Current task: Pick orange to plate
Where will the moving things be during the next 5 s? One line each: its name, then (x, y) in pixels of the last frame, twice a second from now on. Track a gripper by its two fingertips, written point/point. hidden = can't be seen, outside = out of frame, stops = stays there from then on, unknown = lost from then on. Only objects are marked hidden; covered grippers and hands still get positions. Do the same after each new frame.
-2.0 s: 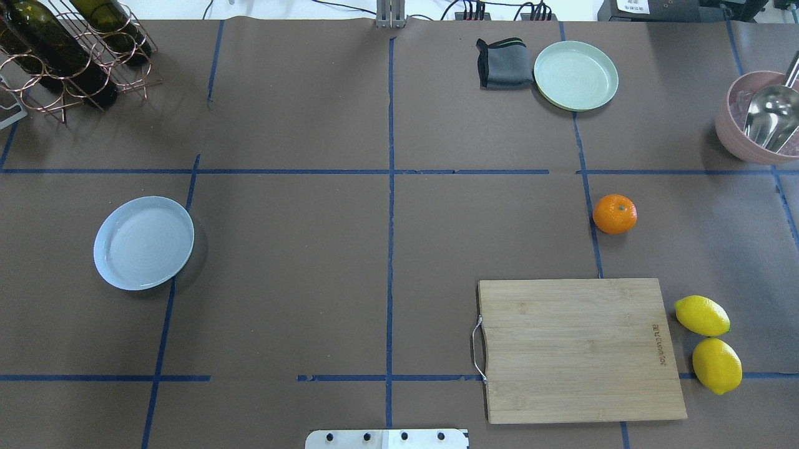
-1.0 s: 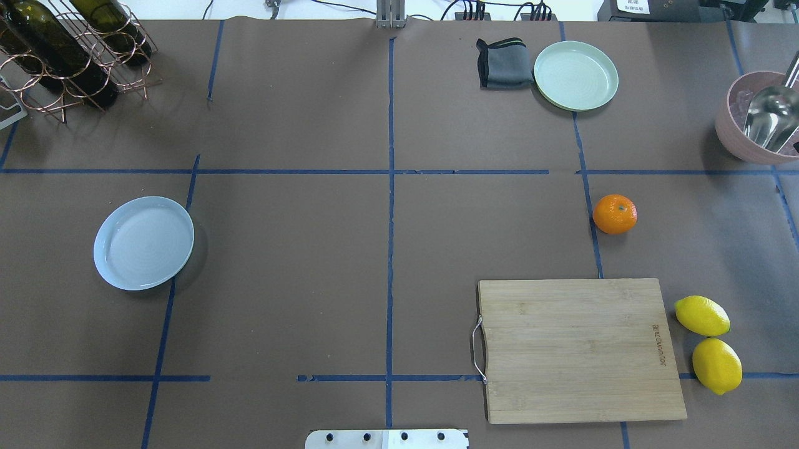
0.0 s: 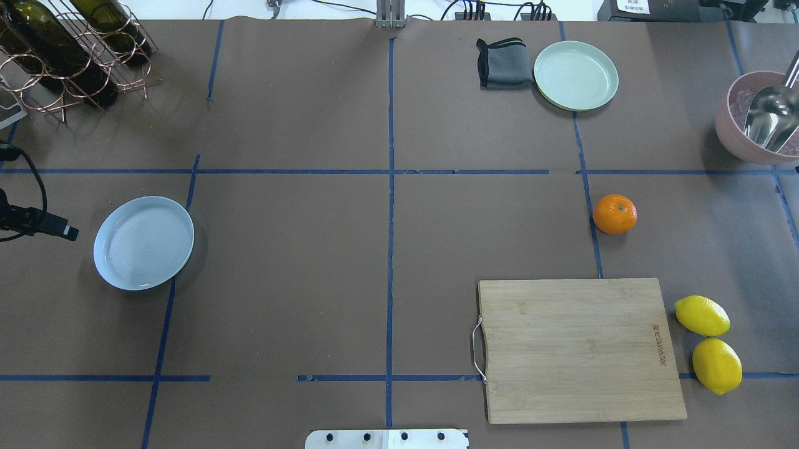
light blue plate: (144, 243) (144, 243) (144, 243) (145, 243) (186, 218) (288, 200) (367, 224) (389, 237) stops
robot's left gripper: (38, 230)/(76, 235) (76, 243)/(111, 245) (89, 247)/(108, 248) (97, 246)/(108, 247) (134, 226)/(134, 226) (241, 205)/(242, 205) (332, 239)/(333, 238) (344, 249)/(345, 249) (338, 249)/(365, 239) (330, 242)/(367, 227) (328, 241)/(366, 226)
robot's right gripper: outside outside outside outside outside outside outside outside (784, 170)/outside (708, 169)/(748, 170) (633, 192)/(676, 192)

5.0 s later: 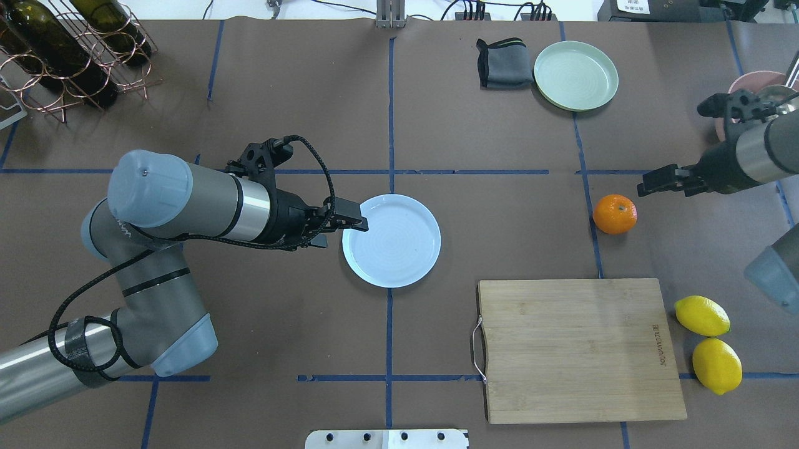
orange: (614, 213) (614, 213) (614, 213) (614, 213) (604, 211) (571, 204) (467, 218) (403, 227) (396, 236) stops
robot's left gripper: (328, 241)/(366, 226) (328, 240)/(365, 225) (327, 238)/(364, 223) (328, 236)/(365, 221) (328, 235)/(366, 220) (330, 234)/(367, 219) (313, 235)/(350, 219) (290, 243)/(327, 227) (290, 243)/(328, 228) (290, 243)/(328, 228) (261, 242)/(299, 229)
robot's right gripper: (639, 191)/(682, 191) (601, 193)/(647, 194) (598, 200)/(644, 200) (594, 211)/(639, 211) (588, 210)/(627, 211) (556, 200)/(594, 203) (431, 207)/(469, 219) (383, 222)/(419, 233) (378, 230)/(414, 241) (370, 223)/(415, 236) (482, 183)/(531, 204)

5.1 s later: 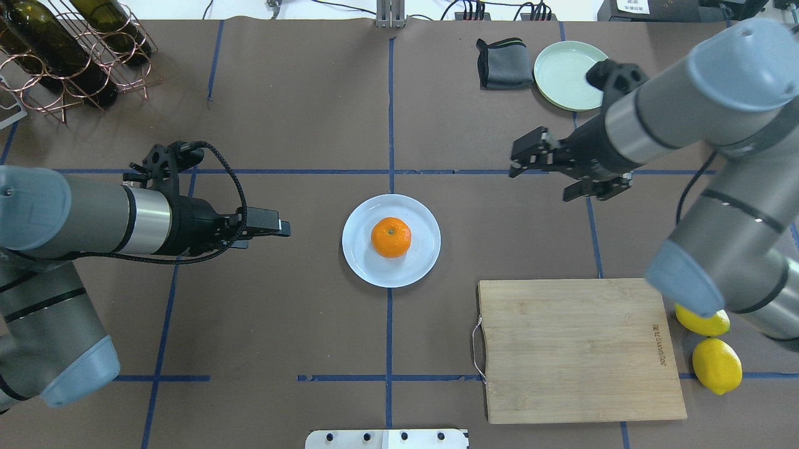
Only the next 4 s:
robot's left gripper: (249, 240)/(287, 229) (149, 218)/(189, 222) outside/(35, 207) outside outside outside outside stops
robot's right gripper: (514, 174)/(563, 195) (687, 145)/(734, 156) (797, 136)/outside outside outside outside stops

